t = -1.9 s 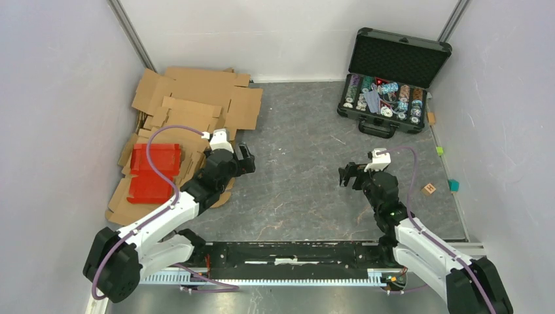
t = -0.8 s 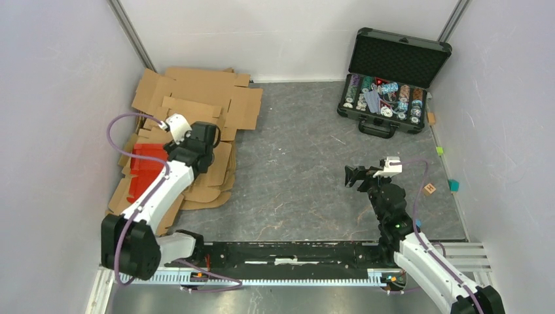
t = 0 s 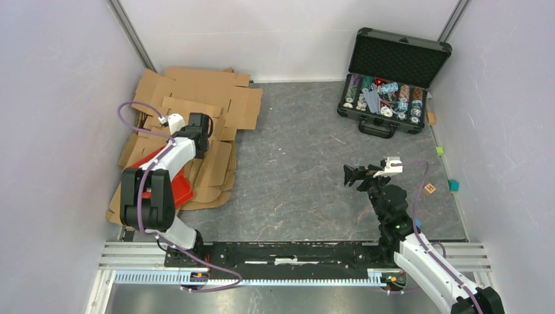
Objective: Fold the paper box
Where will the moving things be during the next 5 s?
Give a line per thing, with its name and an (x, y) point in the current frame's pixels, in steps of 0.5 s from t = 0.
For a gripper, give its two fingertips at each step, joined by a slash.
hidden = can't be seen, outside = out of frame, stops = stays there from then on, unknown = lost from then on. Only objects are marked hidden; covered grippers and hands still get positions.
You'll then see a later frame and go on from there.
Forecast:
red paper box: (162, 178) (209, 178) (256, 179) (276, 180) (276, 179) (276, 179) (288, 183) (300, 182) stops
robot's left gripper: (178, 157)/(178, 157) (182, 145)/(182, 145) (272, 152)/(272, 152) (289, 168)/(307, 174) (248, 155)/(262, 155) (255, 162)/(267, 162) (271, 167)/(280, 167) (279, 169)/(288, 170) (268, 166)/(281, 167) (278, 161)/(286, 162) (275, 165)/(275, 165)
robot's right gripper: (345, 165)/(367, 165) (345, 165)/(367, 165) (345, 167)/(368, 167) (341, 170)/(363, 169) (315, 186)/(331, 178) (303, 193)/(316, 183) (302, 190)/(315, 181) (311, 182)/(326, 176) (324, 181)/(336, 178) (329, 177)/(329, 177) (329, 176)/(330, 176)

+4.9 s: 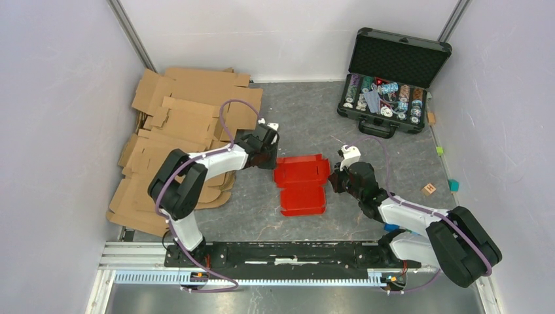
red paper box: (302, 185) (300, 190) (304, 193) (307, 194) (304, 196) (305, 194) (306, 193) (309, 191) stops
robot's left gripper: (275, 165)/(275, 165) (278, 166)/(278, 166) (282, 162)/(282, 162) (288, 163)/(288, 163) (288, 163)/(288, 163) (287, 164)/(287, 164) (283, 163)/(286, 164) (284, 171)/(284, 171) (287, 175)/(289, 175) (287, 170)/(295, 173) (276, 163)/(290, 167)
robot's right gripper: (330, 176)/(330, 176) (325, 177)/(338, 173) (312, 166)/(331, 156) (303, 172)/(318, 158) (308, 176)/(314, 168) (311, 171)/(312, 171) (321, 173)/(321, 173) (327, 170)/(327, 170) (326, 171)/(326, 171) (324, 172)/(324, 172) (329, 176)/(329, 176)

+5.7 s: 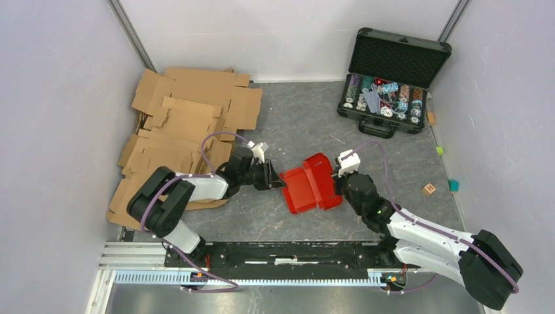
red paper box: (310, 184) (308, 177) (307, 172) (306, 175) (307, 174) (311, 175) (314, 175) (317, 176) (318, 177) (317, 181) (317, 184)
robot's left gripper: (283, 185)/(286, 185) (284, 173)/(284, 173) (282, 170)/(282, 170) (281, 173)/(281, 173) (281, 169)/(281, 169) (291, 170)/(291, 170) (297, 170)/(297, 170) (302, 174)/(302, 174) (301, 178)/(301, 178) (294, 184)/(294, 184) (291, 184)/(291, 184)
robot's right gripper: (332, 172)/(332, 172) (328, 175)/(335, 173) (318, 186)/(338, 176) (318, 186)/(338, 175) (320, 197)/(339, 186) (317, 197)/(333, 188) (317, 197)/(332, 188) (317, 198)/(334, 188) (320, 196)/(338, 187) (322, 191)/(342, 184) (329, 183)/(349, 178)

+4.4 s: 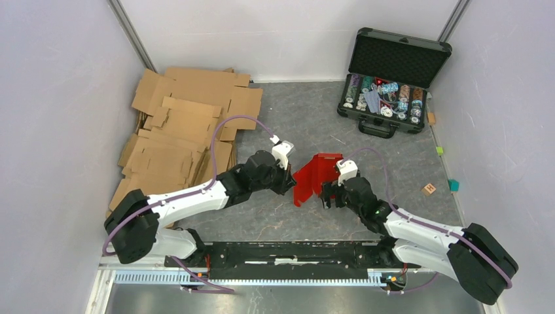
robot's right gripper: (321, 193)/(341, 186) (327, 187)/(347, 181) (338, 180)/(345, 178) (338, 178)/(339, 178) (341, 177)/(341, 177) (340, 176)/(340, 176) (337, 178)/(337, 178) (335, 178)/(336, 178) (325, 174)/(326, 173) (322, 176)/(325, 175) (323, 175)/(335, 172)

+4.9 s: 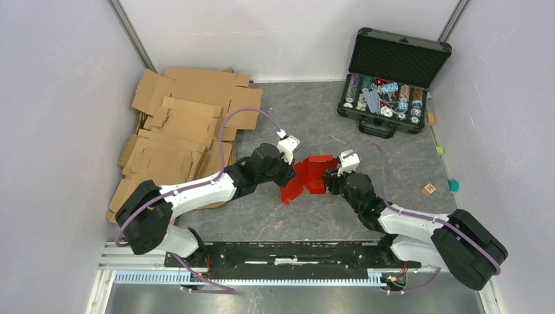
robot's right gripper: (322, 175)/(333, 171) (326, 177)/(334, 174) (328, 170)/(344, 166) (323, 176)/(329, 172) (323, 175)/(327, 173) (324, 169)/(333, 165) (326, 165)/(331, 163) (326, 168)/(326, 168) (322, 172)/(322, 172) (323, 176)/(323, 175) (321, 185)/(324, 184)

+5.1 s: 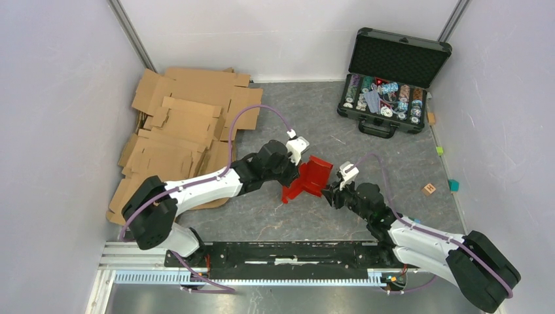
robot's right gripper: (320, 190)/(324, 187) (321, 191)/(329, 185) (334, 178)/(348, 172) (345, 178)/(361, 176) (330, 180)/(344, 173) (318, 184)/(329, 175) (317, 184)/(326, 175) (317, 197)/(334, 184) (316, 204)/(330, 191) (318, 199)/(337, 187) (318, 193)/(335, 182)

